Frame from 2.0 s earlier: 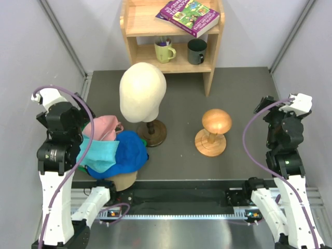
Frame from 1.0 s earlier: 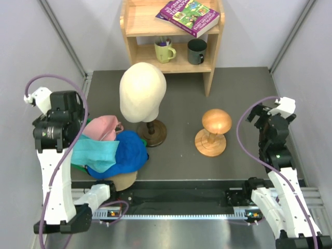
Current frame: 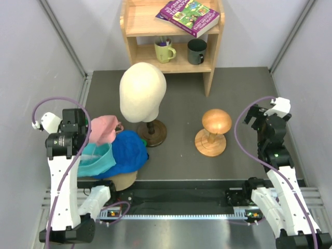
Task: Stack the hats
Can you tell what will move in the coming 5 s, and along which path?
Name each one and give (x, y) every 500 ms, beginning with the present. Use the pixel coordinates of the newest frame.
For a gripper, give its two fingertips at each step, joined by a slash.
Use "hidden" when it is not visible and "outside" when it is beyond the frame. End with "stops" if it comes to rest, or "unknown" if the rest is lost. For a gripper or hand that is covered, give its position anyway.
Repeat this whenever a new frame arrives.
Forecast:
turquoise bucket hat: (92, 158) (87, 163) (90, 133) (104, 90) (136, 80) (167, 71) (159, 69) (147, 78) (141, 80) stops
robot's left gripper: (69, 151)/(80, 135) (81, 152)/(85, 148) (71, 112)/(71, 112) (94, 48)/(94, 48) (166, 21)/(166, 21) (184, 42)/(184, 42) (141, 49)/(141, 49) (125, 77)/(125, 77) (115, 83)/(115, 83) (118, 83)/(118, 83) (120, 84)/(120, 84)
robot's right gripper: (250, 110)/(271, 116) (249, 110)/(269, 116) (248, 108)/(268, 113) (248, 104)/(268, 109) (247, 105)/(267, 110) (246, 107)/(267, 112) (243, 107)/(263, 112) (240, 104)/(259, 107) (202, 94)/(218, 90) (168, 80)/(180, 74) (158, 77)/(162, 74)

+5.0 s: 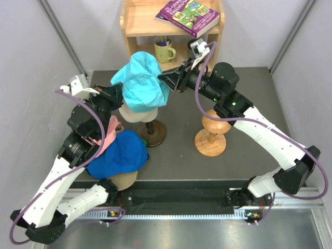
turquoise bucket hat: (142, 82) (143, 82) (143, 86) (141, 83) (141, 88) (143, 90) (143, 90) (143, 90) (142, 90) (142, 87) (145, 80)
robot's left gripper: (120, 84)/(120, 84) (111, 90)/(120, 84) (112, 88)/(119, 85) (111, 85)/(111, 85) (107, 88)/(107, 88) (114, 91)/(114, 91) (115, 91)/(115, 91) (114, 92)/(114, 92) (113, 91)/(113, 91) (111, 94)/(111, 94) (120, 77)/(120, 77)
robot's right gripper: (158, 76)/(161, 74) (160, 73)/(160, 73) (160, 70)/(160, 70) (155, 64)/(155, 64) (154, 69)/(156, 68) (174, 85)/(184, 85) (168, 85)/(175, 86) (167, 86)/(169, 86) (168, 89)/(168, 89) (163, 91)/(163, 91) (167, 89)/(167, 89)

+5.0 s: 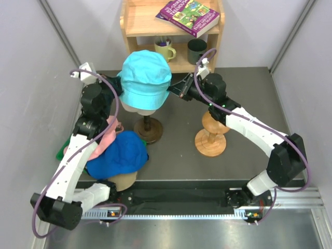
turquoise bucket hat: (145, 80) (142, 82) (138, 89) stops
pink cap: (95, 138) (95, 138) (95, 138) (95, 138) (95, 138) (95, 140) (95, 124) (113, 142) (132, 142) (136, 141) (135, 141)
robot's left gripper: (120, 78)/(120, 78) (113, 81)/(113, 81) (90, 105)/(109, 95) (81, 134)/(101, 124) (88, 136)/(106, 131) (94, 134)/(94, 134) (83, 127)/(83, 127) (101, 141)/(101, 141) (116, 146)/(116, 146) (118, 136)/(118, 136) (119, 135)/(119, 135)
robot's right gripper: (166, 90)/(166, 90) (163, 92)/(163, 92) (164, 106)/(175, 107) (175, 108)/(186, 108) (180, 108)/(191, 109) (181, 108)/(192, 109) (183, 109)/(195, 108) (166, 121)/(177, 118) (152, 143)/(163, 137) (164, 141)/(176, 137) (156, 145)/(167, 141)

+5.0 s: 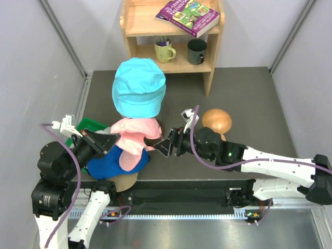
pink cap: (135, 141) (144, 144) (161, 143) (179, 138) (191, 127) (204, 130) (214, 126) (212, 129) (211, 129) stops
robot's left gripper: (119, 135)/(119, 135) (121, 138)/(121, 138) (114, 143)/(127, 138) (111, 139)/(126, 135) (110, 133)/(127, 130) (110, 130)/(127, 127) (108, 130)/(126, 127) (109, 131)/(127, 129) (107, 139)/(125, 134) (105, 147)/(121, 140) (110, 147)/(118, 144)
robot's right gripper: (155, 145)/(165, 141) (164, 142)/(164, 142) (189, 131)/(189, 131) (194, 114)/(194, 114) (201, 121)/(201, 121) (222, 112)/(222, 112) (240, 119)/(240, 119) (240, 133)/(240, 133) (231, 132)/(242, 134) (229, 129)/(247, 133) (229, 125)/(247, 130)

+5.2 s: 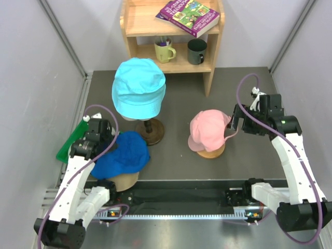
royal blue cap: (120, 155) (122, 155) (128, 146) (134, 151) (138, 146) (141, 141) (139, 143) (137, 143) (139, 129) (143, 117) (155, 114)
robot's left gripper: (114, 146)/(115, 146) (116, 145)/(116, 145) (119, 136)/(119, 136) (125, 138)/(125, 138) (128, 130)/(128, 130) (126, 122)/(126, 122) (125, 121)/(125, 121) (124, 119)/(124, 119) (128, 101)/(128, 101) (133, 88)/(133, 88) (136, 98)/(136, 98)
robot's right gripper: (228, 126)/(246, 130) (230, 123)/(249, 125) (221, 113)/(236, 114) (187, 127)/(198, 124) (181, 134)/(189, 130) (167, 141)/(174, 135) (159, 146)/(163, 136) (156, 149)/(157, 139) (155, 152)/(149, 141) (150, 147)/(149, 145) (198, 123)/(198, 123)

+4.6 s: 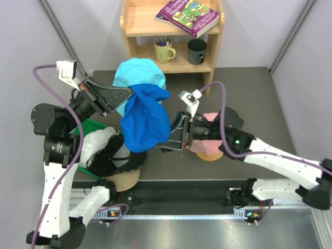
royal blue cap: (145, 117) (157, 113) (166, 110) (165, 113) (164, 114) (170, 114) (186, 123) (200, 132) (206, 132) (208, 133) (208, 135)
robot's left gripper: (133, 89)/(133, 89) (137, 100)/(137, 100) (140, 101)/(140, 101) (139, 112)/(139, 112) (140, 113)/(140, 113) (143, 112)/(143, 112) (167, 123)/(167, 123) (177, 123)/(177, 123) (185, 123)/(185, 123) (186, 121)/(198, 127) (197, 124)/(209, 134)
robot's right gripper: (155, 143)/(155, 142) (199, 126)/(199, 126) (201, 129)/(201, 129) (204, 128)/(204, 128) (205, 127)/(205, 127) (207, 125)/(207, 125) (223, 128)/(223, 128) (228, 130)/(228, 130) (233, 126)/(233, 126) (231, 132)/(231, 132) (231, 132)/(231, 132)

